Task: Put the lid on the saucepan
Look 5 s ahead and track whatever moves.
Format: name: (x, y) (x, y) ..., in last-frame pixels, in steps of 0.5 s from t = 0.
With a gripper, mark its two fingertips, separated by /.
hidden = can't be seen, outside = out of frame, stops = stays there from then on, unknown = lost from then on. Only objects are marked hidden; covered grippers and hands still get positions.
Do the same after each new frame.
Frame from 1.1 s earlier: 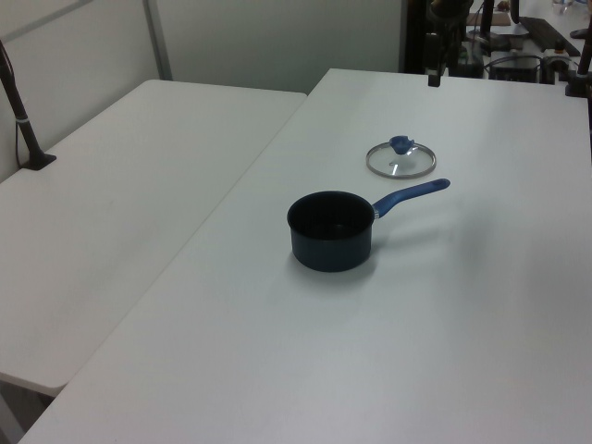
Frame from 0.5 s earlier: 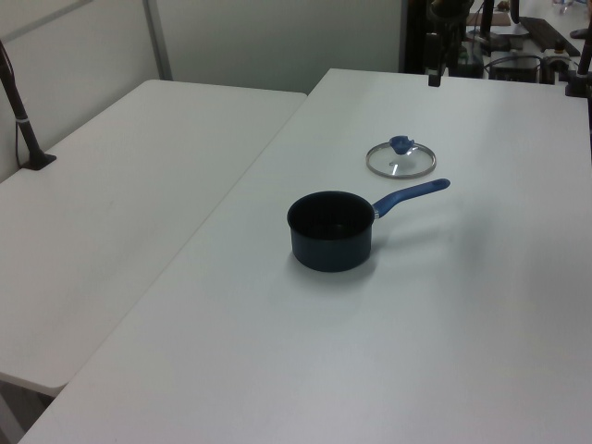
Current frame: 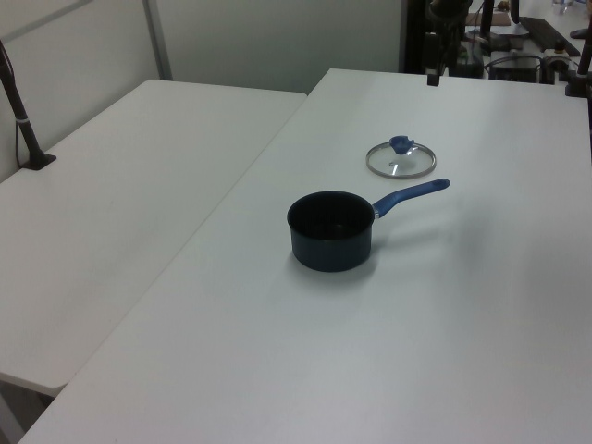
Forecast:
glass lid with blue knob: (401, 158) (401, 158) (401, 158) (401, 158) (401, 158) (401, 158) (401, 138) (378, 137) (350, 171) (332, 206) (332, 210)
gripper: (449, 67)/(432, 84) (419, 82)/(398, 98) (414, 116)/(395, 132) (405, 138)/(381, 151) (409, 144)/(388, 156) (412, 146)/(394, 156) (411, 127)/(395, 136) (391, 119)/(375, 130) (357, 160)/(342, 173) (342, 191)/(327, 206) (341, 192)/(324, 209)

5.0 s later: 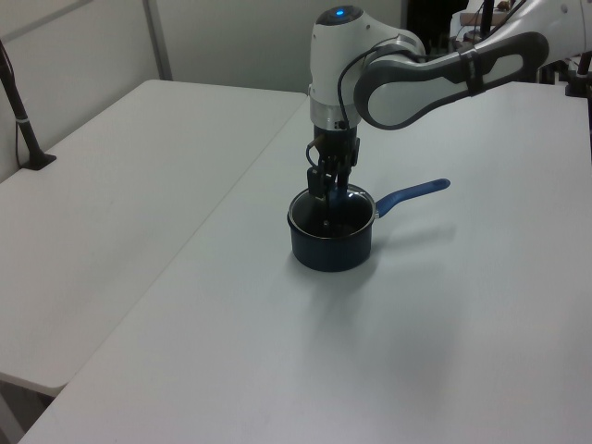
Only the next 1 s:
gripper: (341, 192)/(324, 209) (344, 158)/(319, 178) (417, 70)/(398, 85)

